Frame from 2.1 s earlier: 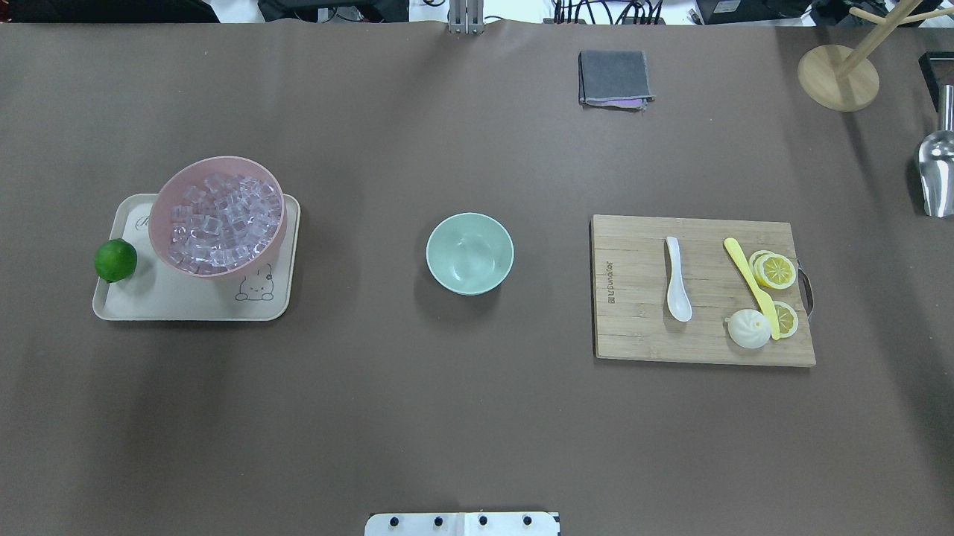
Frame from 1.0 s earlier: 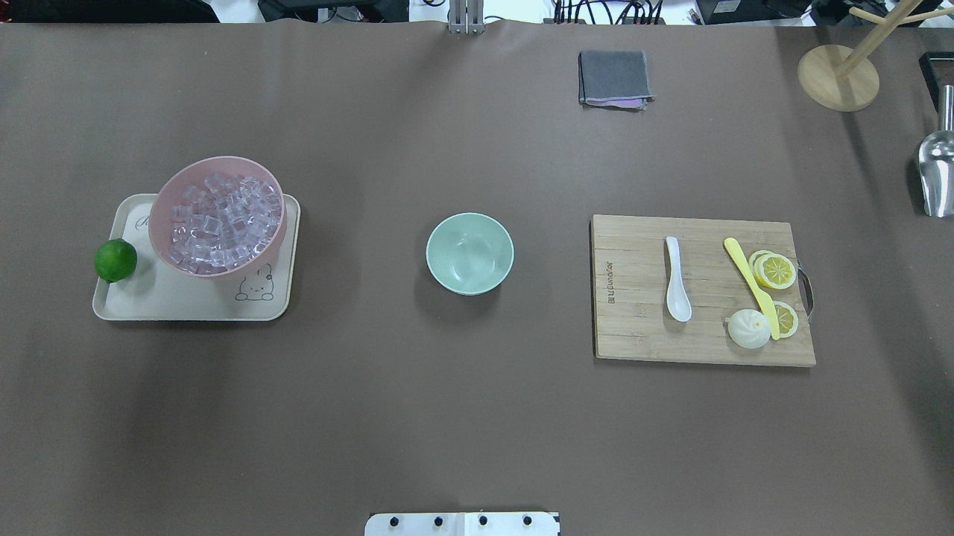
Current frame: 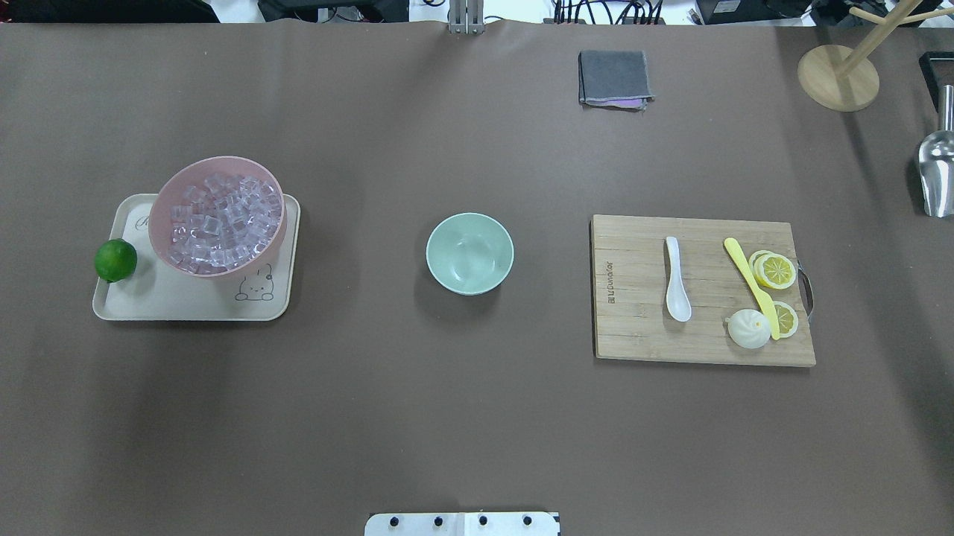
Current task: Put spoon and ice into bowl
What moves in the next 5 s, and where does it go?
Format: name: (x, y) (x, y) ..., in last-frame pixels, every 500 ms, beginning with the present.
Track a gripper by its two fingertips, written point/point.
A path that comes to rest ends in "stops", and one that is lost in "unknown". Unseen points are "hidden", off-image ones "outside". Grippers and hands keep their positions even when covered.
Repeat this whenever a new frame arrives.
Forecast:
robot's left gripper: outside outside outside outside outside (18, 159)/(78, 154) (114, 167)/(176, 161) (162, 191)/(222, 190) (168, 196)/(227, 196) stops
robot's right gripper: outside outside outside outside (884, 190)/(933, 184) (757, 200)/(807, 200) (695, 234)/(741, 236) (673, 257)/(714, 258) (665, 263)/(703, 264) (661, 266)/(692, 267) (664, 268)/(685, 268)

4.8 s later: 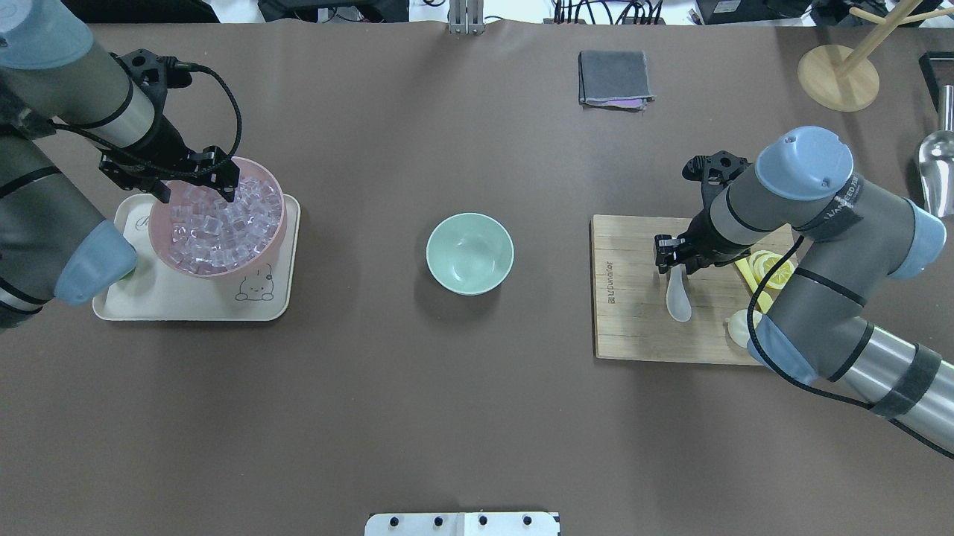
white ceramic spoon: (677, 281) (678, 281) (623, 263) (570, 251) (525, 246) (483, 241) (480, 247) stops
robot's left gripper: (168, 197)/(228, 196) (170, 198)/(230, 198) (174, 207)/(232, 208) (181, 213)/(236, 215) (188, 211)/(241, 213) (203, 205)/(254, 206) (225, 204)/(272, 201) (231, 209)/(272, 205) (231, 212)/(269, 209) (236, 218)/(271, 215) (239, 221)/(273, 218)
robot's right gripper: (661, 268)/(689, 268) (669, 268)/(678, 268) (620, 246)/(629, 248) (554, 219)/(563, 223) (510, 216)/(518, 221) (494, 220)/(502, 225) (484, 211)/(511, 229) (524, 196)/(573, 224) (554, 186)/(605, 214) (576, 174)/(627, 201) (627, 168)/(681, 190)

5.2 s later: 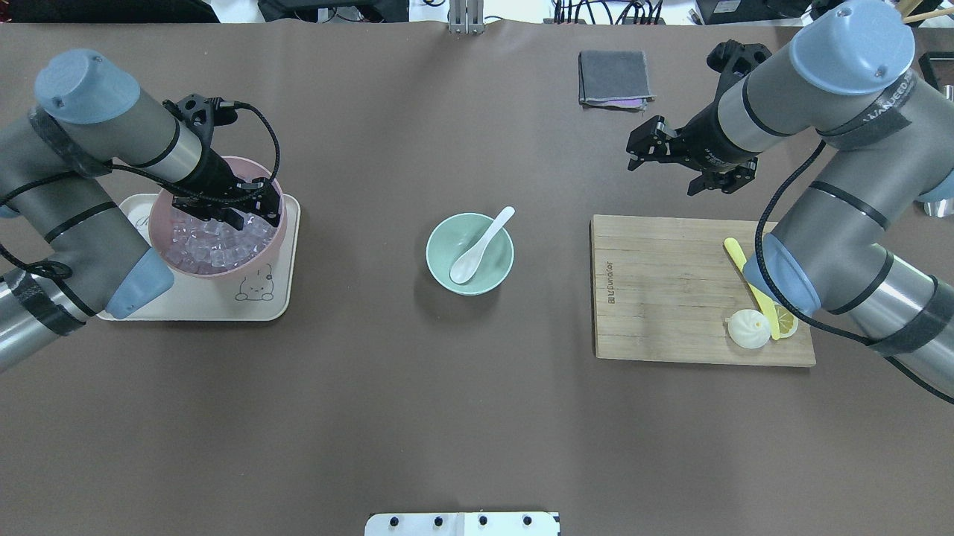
clear ice cube: (256, 232) (259, 234) (260, 234) (260, 234) (261, 234) (261, 235) (262, 237) (262, 235) (257, 196) (306, 180) (426, 217)
robot's left gripper: (241, 223)/(274, 220) (255, 225)/(269, 224) (262, 224)/(270, 224) (265, 221)/(266, 221) (246, 222)/(270, 220) (249, 232)/(270, 230) (252, 239)/(273, 237) (256, 238)/(272, 236) (251, 196)/(267, 193) (318, 180)/(335, 175) (421, 218)/(438, 213)
robot's right gripper: (634, 166)/(688, 188) (666, 157)/(721, 178) (676, 159)/(731, 180) (678, 159)/(733, 180) (679, 159)/(734, 180) (682, 163)/(737, 183) (683, 163)/(738, 182) (683, 163)/(738, 183) (687, 158)/(743, 178) (733, 161)/(790, 176) (806, 163)/(863, 173)

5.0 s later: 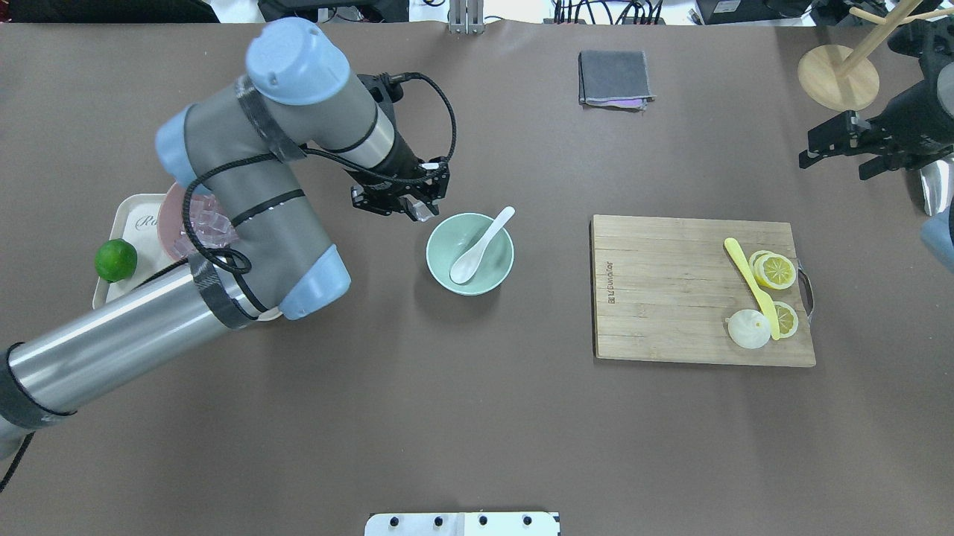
clear ice cube: (423, 211) (450, 270) stops
robot's left gripper: (413, 214)/(430, 209) (443, 242)/(473, 234) (337, 215)/(390, 199) (168, 160)/(220, 152) outside/(40, 181) outside outside outside outside outside outside
robot's right gripper: (802, 162)/(859, 172) (817, 165)/(873, 174) (819, 164)/(875, 173) (827, 167)/(883, 173) (879, 174)/(935, 173) (938, 176)/outside outside outside outside stops

